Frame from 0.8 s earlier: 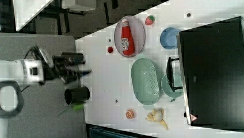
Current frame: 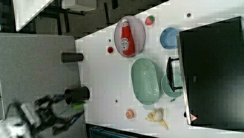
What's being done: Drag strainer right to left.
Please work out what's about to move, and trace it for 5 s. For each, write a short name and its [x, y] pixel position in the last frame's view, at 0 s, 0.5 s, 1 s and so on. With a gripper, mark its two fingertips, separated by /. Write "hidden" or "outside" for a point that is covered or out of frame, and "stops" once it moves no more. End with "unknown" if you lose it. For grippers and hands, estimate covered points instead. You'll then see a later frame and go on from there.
green oval strainer: [146, 82] [146, 82] [146, 82] [146, 82] [141, 82] [135, 83] [128, 84] [120, 85] [113, 86] [108, 87] [103, 87]
black robot gripper: [66, 96]/[84, 111] [110, 88]/[119, 104] [145, 81]/[146, 97] [146, 76]/[148, 91] [140, 76]/[141, 90] [131, 77]/[132, 91] [123, 78]/[125, 92] [117, 79]/[118, 92] [111, 80]/[112, 93] [106, 80]/[107, 92] [101, 80]/[102, 92]

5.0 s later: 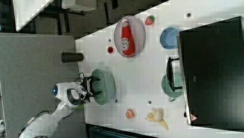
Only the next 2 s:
black robot gripper: [101, 80]/[102, 92] [101, 82]/[103, 93] [89, 75]/[92, 89] [84, 72]/[89, 88] [99, 75]/[109, 97]

